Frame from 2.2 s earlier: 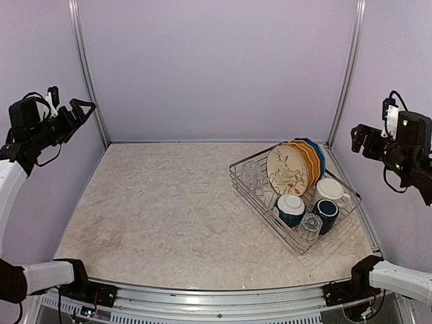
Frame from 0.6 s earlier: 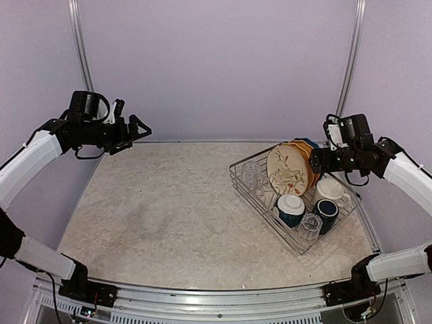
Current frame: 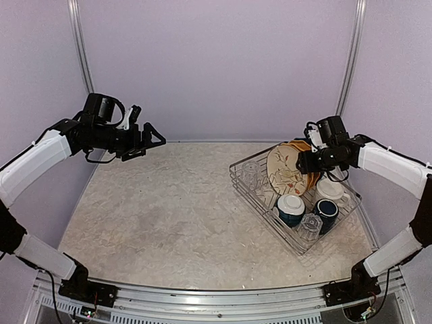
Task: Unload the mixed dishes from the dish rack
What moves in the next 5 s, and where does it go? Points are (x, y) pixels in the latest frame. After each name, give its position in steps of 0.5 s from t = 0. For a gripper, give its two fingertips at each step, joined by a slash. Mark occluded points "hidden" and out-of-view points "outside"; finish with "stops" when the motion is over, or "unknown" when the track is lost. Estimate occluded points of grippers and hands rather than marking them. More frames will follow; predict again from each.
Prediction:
cream plate with bird pattern: (287, 171) (287, 171) (287, 171) (287, 171) (287, 171) (289, 169) (296, 164) (294, 156) (285, 149) (275, 144) (266, 144)
robot's left gripper: (146, 152)/(165, 142) (146, 148)/(165, 139) (145, 148)/(163, 138) (145, 148)/(163, 138) (144, 145)/(161, 135) (142, 146)/(159, 135) (146, 151)/(163, 140) (146, 150)/(163, 140) (153, 148)/(168, 136) (210, 148)/(219, 131) (235, 150)/(241, 140)
robot's right gripper: (296, 166)/(311, 164) (295, 167)/(312, 165) (297, 164)/(311, 163) (292, 165)/(303, 163) (296, 166)/(300, 165) (298, 165)/(301, 164) (306, 158)/(309, 157) (312, 153)/(316, 153) (304, 148)/(306, 149) (287, 149)/(289, 150) (283, 148)/(284, 150)

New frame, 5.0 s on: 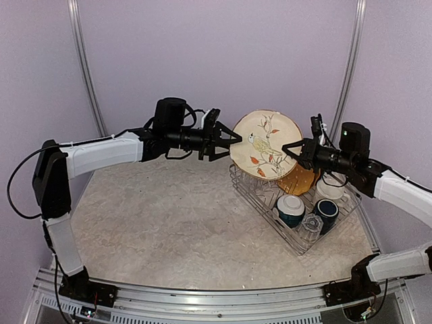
cream plate with bird pattern: (266, 144) (266, 144) (266, 152) (220, 155) (152, 156) (127, 164) (127, 169) stops
robot's left gripper: (235, 150)/(241, 140) (239, 144)/(242, 139) (241, 148)/(242, 147) (198, 159)/(199, 158) (125, 162)/(126, 161) (110, 174)/(111, 172) (111, 177)/(111, 175) (110, 177)/(111, 175) (105, 186)/(113, 167) (102, 166)/(112, 143) (132, 121)/(146, 107)
robot's right gripper: (283, 148)/(284, 150) (283, 148)/(284, 150) (283, 154)/(284, 157) (278, 141)/(291, 150) (286, 147)/(305, 152) (295, 152)/(317, 155) (300, 154)/(323, 156) (302, 156)/(326, 158) (302, 157)/(325, 158) (302, 159)/(323, 157) (301, 168)/(315, 165)

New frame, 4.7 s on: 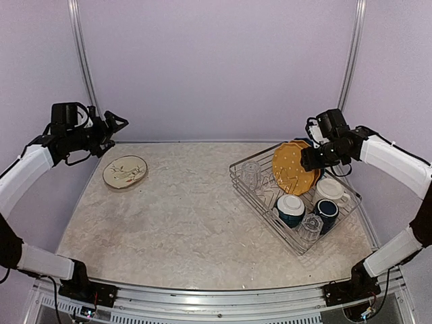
yellow polka-dot plate: (294, 168) (294, 168) (294, 168) (293, 168) (296, 165) (301, 152) (288, 144) (270, 143) (264, 144) (262, 146) (238, 151)
robot's left gripper: (114, 142)/(127, 123) (142, 114)/(155, 103) (145, 129)/(159, 121) (143, 127)/(157, 120) (143, 128)/(157, 121) (146, 133)/(161, 124) (178, 148)/(190, 132) (220, 161)/(228, 144) (238, 158)/(242, 149) (239, 154)/(241, 151) (227, 161)/(229, 158)
robot's right gripper: (302, 163)/(319, 160) (300, 169)/(312, 165) (300, 165)/(308, 163) (299, 165)/(304, 163) (301, 164)/(305, 162) (314, 150)/(319, 148) (298, 148)/(301, 149) (279, 149)/(281, 152) (275, 151)/(276, 153) (274, 152)/(275, 155) (269, 146)/(276, 160)

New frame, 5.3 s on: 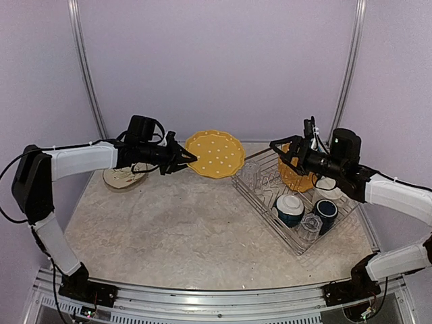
yellow polka-dot plate: (214, 154) (150, 153) (126, 162) (125, 163) (124, 166) (124, 170) stops
robot's left gripper: (193, 162)/(195, 159) (113, 158)/(114, 154) (111, 171)/(112, 167) (113, 172)/(114, 169) (111, 175)/(114, 167) (104, 183)/(113, 164) (108, 159)/(121, 138) (132, 120)/(152, 109) (134, 133)/(155, 129) (130, 130)/(150, 125) (129, 130)/(148, 125)
robot's right gripper: (271, 144)/(280, 156) (281, 140)/(297, 149) (287, 143)/(304, 150) (287, 145)/(306, 152) (288, 144)/(306, 151) (291, 142)/(310, 150) (300, 147)/(325, 149) (302, 163)/(327, 159) (302, 161)/(322, 157) (301, 164)/(319, 161) (304, 162)/(313, 160)

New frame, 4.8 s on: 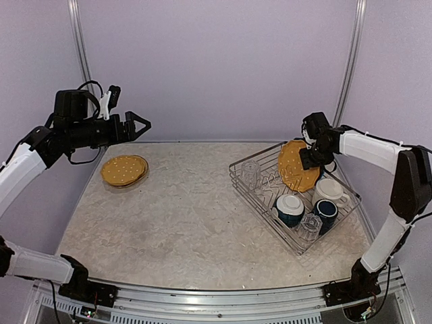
yellow polka-dot plate: (299, 165) (295, 166) (295, 166) (298, 162) (305, 147) (296, 143) (279, 142) (271, 142) (269, 143) (268, 144) (225, 151)
robot's left gripper: (130, 130)/(150, 125) (129, 132)/(149, 126) (130, 135)/(150, 128) (130, 137)/(149, 129) (133, 141)/(152, 133) (134, 139)/(150, 128) (190, 152)/(201, 133) (231, 155)/(240, 135) (245, 151)/(250, 142) (246, 147)/(248, 144) (199, 158)/(201, 154)
robot's right gripper: (303, 164)/(316, 160) (301, 160)/(308, 158) (298, 161)/(302, 159) (301, 160)/(305, 158) (312, 141)/(317, 140) (305, 143)/(310, 144) (291, 141)/(293, 144) (282, 139)/(283, 141) (281, 144)/(282, 146) (280, 144)/(281, 148) (279, 135)/(288, 145)

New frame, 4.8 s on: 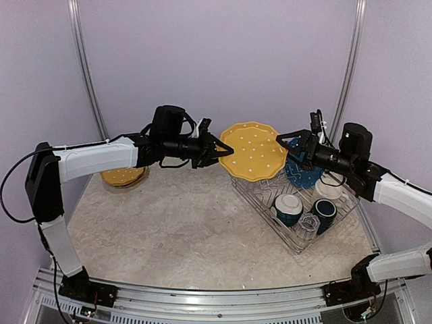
yellow polka-dot plate: (252, 151) (177, 150) (117, 154) (120, 162) (122, 163) stops
robot's left gripper: (229, 154)/(231, 151) (130, 153)/(132, 149) (101, 163)/(103, 159) (104, 169)/(106, 165) (107, 169)/(109, 165) (102, 173)/(110, 158) (94, 170)/(106, 149) (98, 177)/(110, 158) (103, 176)/(115, 157) (94, 168)/(106, 146) (141, 119)/(159, 108)
robot's right gripper: (277, 139)/(284, 151) (284, 135)/(298, 142) (290, 136)/(306, 143) (293, 136)/(309, 143) (293, 136)/(310, 143) (293, 136)/(310, 143) (294, 137)/(311, 144) (295, 139)/(312, 145) (296, 139)/(314, 145) (305, 139)/(329, 142) (314, 154)/(332, 153)

